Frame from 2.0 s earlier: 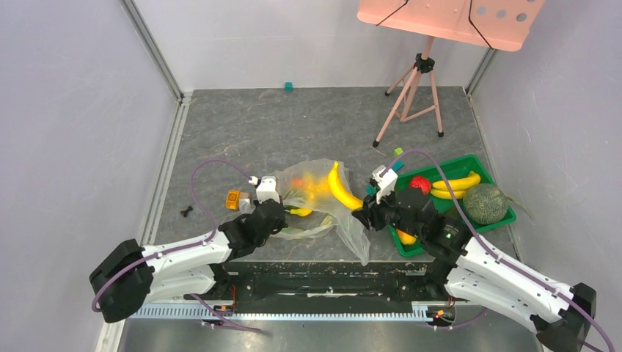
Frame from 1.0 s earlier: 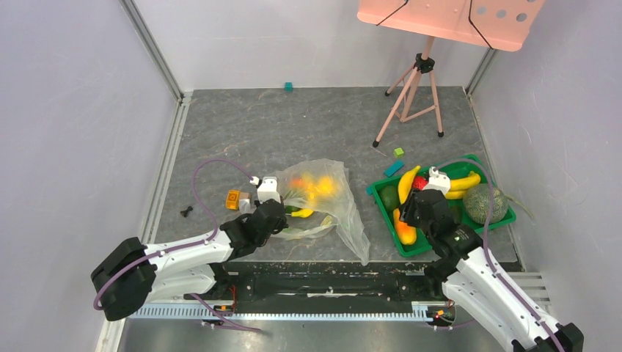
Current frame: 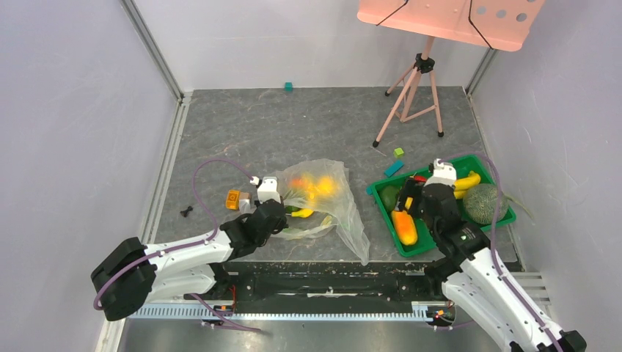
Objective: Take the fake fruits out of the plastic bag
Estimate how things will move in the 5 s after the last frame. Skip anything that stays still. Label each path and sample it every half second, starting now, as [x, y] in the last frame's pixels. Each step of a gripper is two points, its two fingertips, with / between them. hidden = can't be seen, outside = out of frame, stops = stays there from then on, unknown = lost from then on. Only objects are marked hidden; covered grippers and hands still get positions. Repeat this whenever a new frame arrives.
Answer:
clear plastic bag: [319, 202] [319, 202] [319, 202] [317, 200] [317, 198] [315, 195] [310, 190] [307, 189] [310, 189] stops
yellow banana: [307, 196] [306, 202] [306, 202] [305, 202] [305, 200] [307, 200] [308, 190] [309, 197] [328, 215] [344, 220] [367, 203]
red peach: [297, 183] [297, 183] [297, 183] [296, 181] [294, 180] [284, 183] [278, 182] stops
round yellow fruit: [326, 185] [326, 185] [324, 185] hidden [323, 182] hidden [319, 171] stops
robot's right gripper: [397, 195]/[423, 199] [323, 216]/[337, 206] [307, 216]/[317, 211] [302, 206]/[314, 203] [300, 204]/[316, 200] [304, 203]/[314, 200] [310, 189]/[319, 188] [307, 197]/[315, 196] [331, 221]/[340, 218] [347, 225]/[354, 221] [369, 209]/[378, 206]

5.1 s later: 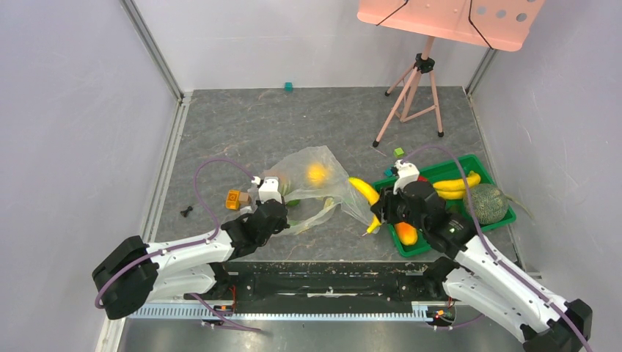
yellow banana: [369, 201] [413, 192] [433, 195] [434, 205] [435, 228] stops
robot's right gripper: [372, 207]/[381, 204] [415, 194]/[425, 197] [428, 204]/[437, 209] [428, 209]/[437, 215] [422, 204]/[445, 219] [407, 192]/[432, 202] [342, 206]/[358, 200] [308, 220]/[319, 208] [313, 210]/[324, 198] [343, 187]/[368, 175] [332, 198]/[345, 183]

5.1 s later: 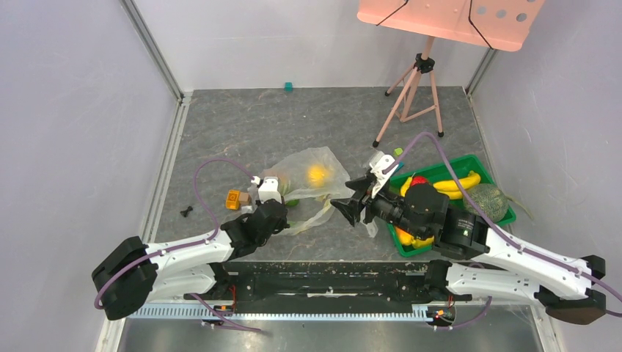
orange-green mango: [287, 191] [285, 191] [283, 190] [281, 188] [280, 186] [280, 183] [279, 182] [280, 182] [285, 189] [292, 196] [297, 199]
red peach: [275, 182] hidden hidden hidden hidden [264, 200] [266, 200] [267, 201] [271, 204] [275, 206] [279, 210]
robot's left gripper: [286, 209]/[286, 209] [285, 206]/[285, 206] [282, 206]/[282, 206] [277, 204]/[277, 204] [275, 204]/[275, 204] [262, 174]/[269, 173] [253, 153]/[277, 144] [267, 164]/[289, 156] [284, 174]/[284, 174] [295, 180]/[295, 180] [294, 184]/[294, 184]
robot's right gripper: [330, 199]/[344, 183] [300, 213]/[308, 203] [292, 210]/[300, 202] [288, 214]/[302, 199] [283, 212]/[301, 194] [289, 211]/[307, 195] [291, 210]/[307, 194] [294, 209]/[310, 193] [297, 209]/[313, 193] [291, 208]/[305, 189] [296, 211]/[309, 193]

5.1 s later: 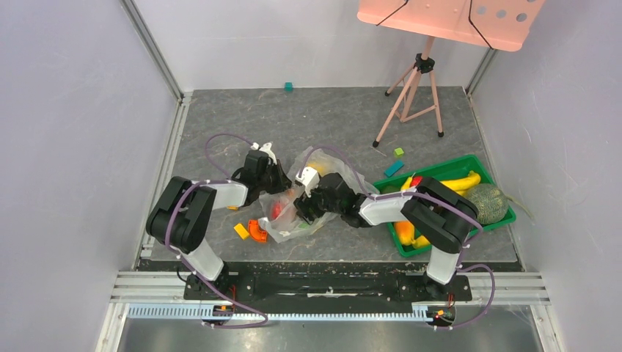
orange-green mango: [297, 199] [306, 195] [327, 189] [386, 175] [401, 190] [414, 206] [423, 216] stops
robot's right gripper: [298, 211]/[309, 195] [305, 204]/[315, 191] [325, 200]/[338, 188] [374, 184]/[393, 181] [408, 208]/[427, 212] [407, 207]/[436, 215] [369, 189]/[394, 185] [318, 193]/[331, 186] [305, 208]/[319, 190] [305, 203]/[318, 185] [294, 225]/[301, 202]

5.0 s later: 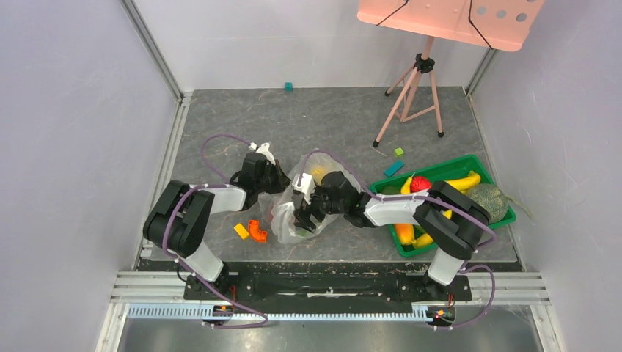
clear plastic bag: [312, 196] [308, 197] [302, 197] [299, 194] [307, 192] [321, 188] stops
red peach: [280, 211] [276, 211] [277, 211] [282, 207] [296, 201] [313, 193] [322, 190] [324, 190] [324, 192] [325, 189] [347, 186]
robot's right gripper: [295, 223]/[302, 201] [284, 222]/[292, 199] [275, 223]/[285, 201] [275, 212]/[286, 197] [297, 207]/[304, 198] [318, 206]/[331, 196] [316, 196]/[337, 182] [324, 191]/[341, 183] [314, 192]/[334, 183] [319, 189]/[334, 183] [334, 190]/[348, 183]

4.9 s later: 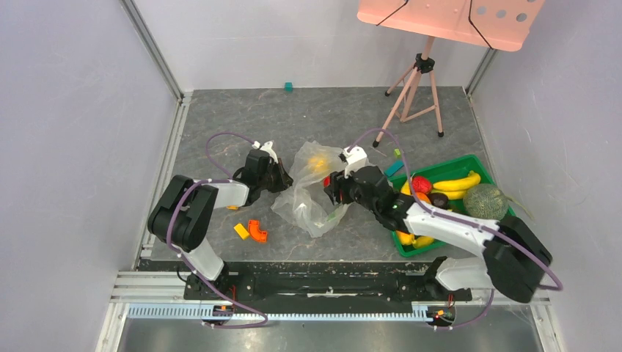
clear plastic bag: [320, 188] [321, 187] [321, 187] [321, 187] [321, 187] [321, 187] [320, 187] [322, 186] [327, 180] [327, 175] [326, 169]
red peach: [331, 185] [382, 189] hidden [446, 195] hidden [456, 193] stops
round yellow fruit: [319, 164] [319, 164] [319, 164] [319, 164] [319, 164] [319, 164] [322, 163] [321, 163] [318, 159] [314, 157] [311, 155]
robot's right gripper: [326, 187]/[341, 180] [376, 192]/[392, 190] [426, 188]/[443, 195] [444, 184]/[458, 194] [445, 173]/[470, 189] [372, 172]/[394, 168] [328, 198]/[342, 189] [315, 187]/[337, 175] [316, 172]/[340, 161] [309, 174]/[330, 159] [307, 167]/[322, 154]

